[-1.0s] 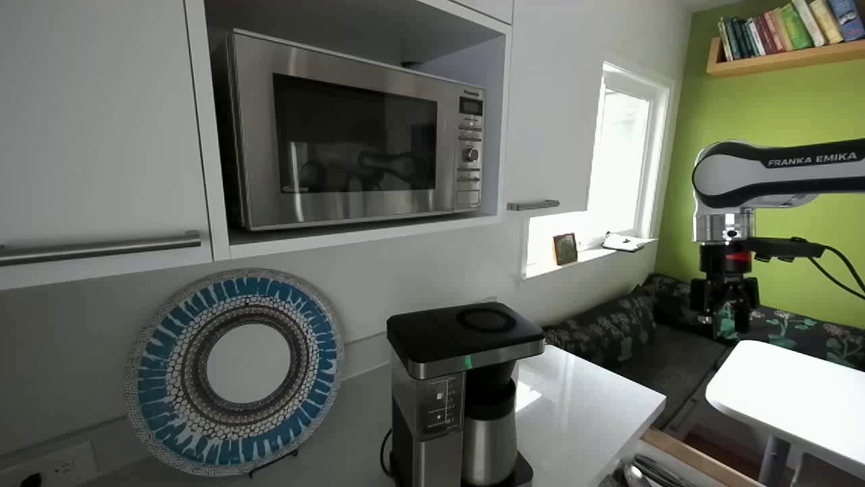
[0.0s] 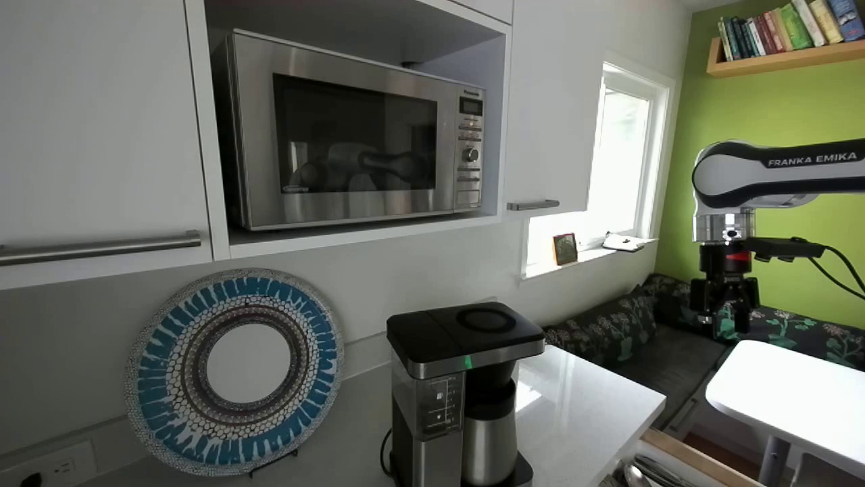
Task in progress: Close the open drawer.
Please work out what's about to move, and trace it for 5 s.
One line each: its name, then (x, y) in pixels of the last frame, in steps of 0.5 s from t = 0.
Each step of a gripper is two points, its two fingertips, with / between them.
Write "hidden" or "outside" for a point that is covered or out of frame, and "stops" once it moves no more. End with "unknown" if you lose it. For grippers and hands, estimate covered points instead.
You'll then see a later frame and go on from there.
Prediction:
gripper: (743, 333)/(713, 338) (746, 337)/(716, 342) (752, 370)/(738, 385) (794, 408)/(780, 424) (793, 407)/(781, 427) (804, 459)/(798, 486) (801, 467)/outside (808, 486)/outside outside outside outside

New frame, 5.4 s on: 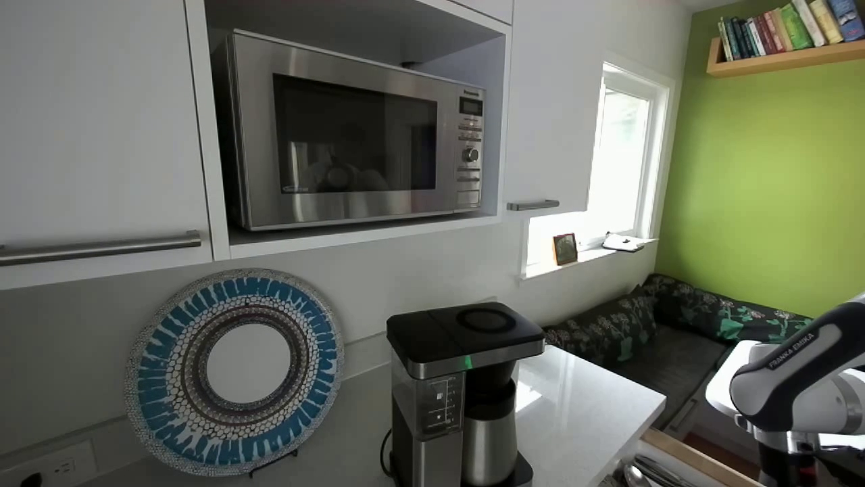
wooden cutlery drawer: (672, 469) (671, 469) (665, 467) (657, 465) (648, 463) (640, 461) (633, 461) (625, 461) stops
gripper: outside outside outside outside outside outside outside (646, 463)/(636, 483) (656, 462)/(643, 482) (673, 464)/(659, 485) (671, 456)/(656, 476)

